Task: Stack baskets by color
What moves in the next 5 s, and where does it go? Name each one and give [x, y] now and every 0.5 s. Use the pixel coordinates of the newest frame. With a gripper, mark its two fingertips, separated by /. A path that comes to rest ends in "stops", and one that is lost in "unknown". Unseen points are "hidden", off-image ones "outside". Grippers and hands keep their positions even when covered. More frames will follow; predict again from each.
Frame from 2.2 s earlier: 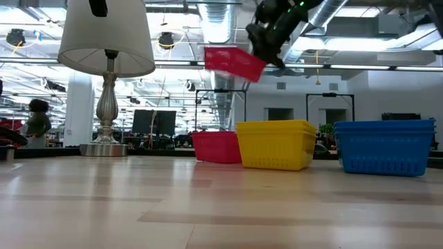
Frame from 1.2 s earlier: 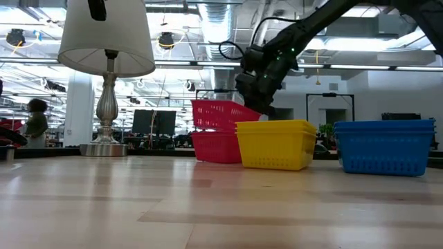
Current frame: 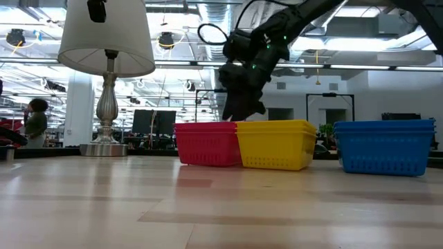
robot's left gripper: outside outside [135, 3]/outside [143, 44]/[141, 27] [133, 55]/[130, 40] [130, 69]/[127, 56] [130, 73]/[129, 61] [130, 77]/[129, 65] [129, 81]/[130, 70] [125, 97]/[127, 87] [125, 97]/[127, 87]
robot's right gripper: [222, 120]/[229, 127] [227, 73]/[233, 84] outside outside/[344, 3] [340, 28]/[332, 48] [349, 45]/[338, 63] [352, 51]/[340, 68] [352, 57]/[341, 73] [353, 68]/[342, 84] stops

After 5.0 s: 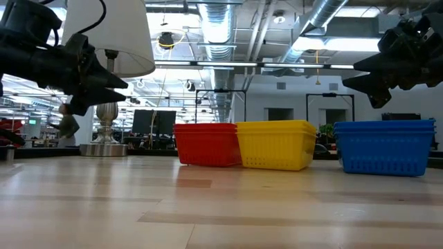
robot's left gripper: [125, 97]/[127, 87] [126, 65]/[126, 57] [123, 69]/[122, 60] stops

